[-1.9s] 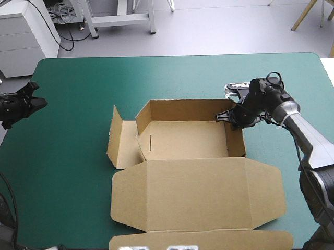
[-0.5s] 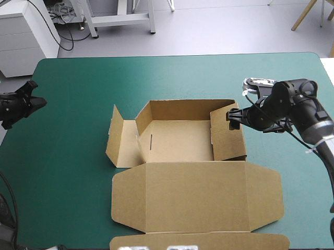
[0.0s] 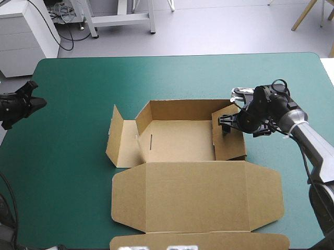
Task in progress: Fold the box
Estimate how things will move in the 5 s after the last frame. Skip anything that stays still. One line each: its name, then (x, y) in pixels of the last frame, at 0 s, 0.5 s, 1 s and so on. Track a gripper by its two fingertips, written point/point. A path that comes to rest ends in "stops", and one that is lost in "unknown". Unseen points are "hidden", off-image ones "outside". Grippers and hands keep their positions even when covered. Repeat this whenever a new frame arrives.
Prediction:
brown cardboard box: (193, 176) (193, 176) (192, 177) (194, 172) (197, 148) (192, 144) (188, 138) (189, 131) (193, 132) (192, 132) (190, 134)
left gripper: (45, 101)/(46, 103) (44, 103)/(45, 105) (44, 103)/(45, 105) (44, 103)/(46, 106) (47, 105)/(48, 108) (62, 103)/(63, 106) (83, 100)/(83, 103) (114, 96)/(114, 99) (136, 93)/(136, 97) (142, 91)/(142, 96) (138, 94)/(139, 97)
right gripper: (225, 133)/(249, 133) (220, 137)/(244, 137) (233, 140)/(238, 139) (234, 132)/(239, 131) (245, 105)/(250, 104) (244, 102)/(249, 101) (240, 98)/(246, 97) (234, 92)/(240, 91) (234, 92)/(240, 92) (235, 93)/(240, 92) (232, 94)/(237, 93)

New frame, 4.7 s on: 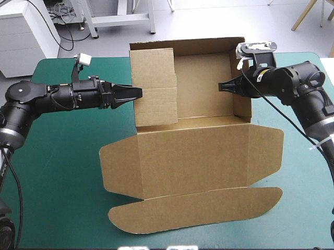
brown cardboard box: (192, 131) (189, 135) (187, 139) (186, 147) (186, 161) (187, 169) stops
left gripper: (142, 91)/(142, 95) (135, 96)/(137, 99) (128, 101)/(131, 102) (125, 106)/(130, 106) (131, 113)/(135, 113) (135, 117)/(140, 118) (140, 121)/(144, 121) (135, 119)/(141, 122) (114, 109)/(125, 116) (93, 98)/(109, 111) (67, 128)/(72, 136)
right gripper: (235, 93)/(240, 92) (230, 94)/(236, 94) (226, 96)/(231, 95) (223, 100)/(228, 100) (223, 110)/(228, 110) (223, 117)/(229, 116) (224, 120)/(229, 120) (224, 122)/(231, 121) (223, 119)/(236, 119) (223, 117)/(242, 116) (216, 121)/(240, 121)

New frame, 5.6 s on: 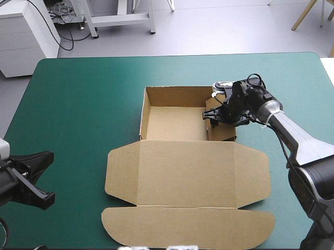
brown cardboard box: (188, 170) (188, 169) (240, 127) (291, 133) stops
left gripper: (52, 154)/(52, 159) (52, 154)/(52, 159) (52, 154)/(52, 159) (53, 154)/(53, 159) (53, 154)/(53, 159) (48, 151)/(49, 157) (47, 154)/(48, 159) (56, 170)/(58, 174) (58, 184)/(61, 188) (51, 188)/(55, 190) (49, 187)/(53, 189)
right gripper: (214, 126)/(237, 124) (222, 122)/(228, 121) (283, 90)/(288, 91) (333, 100)/(333, 102) (331, 103)/(333, 108) (323, 88)/(333, 92) (282, 107)/(289, 107) (276, 132)/(281, 131) (272, 160)/(277, 158) (270, 173)/(274, 171) (276, 180)/(281, 178)

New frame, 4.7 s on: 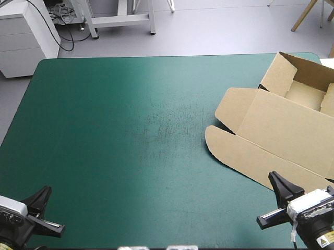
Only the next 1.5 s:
right gripper: (270, 174)/(275, 172) (279, 183)/(285, 181) stops

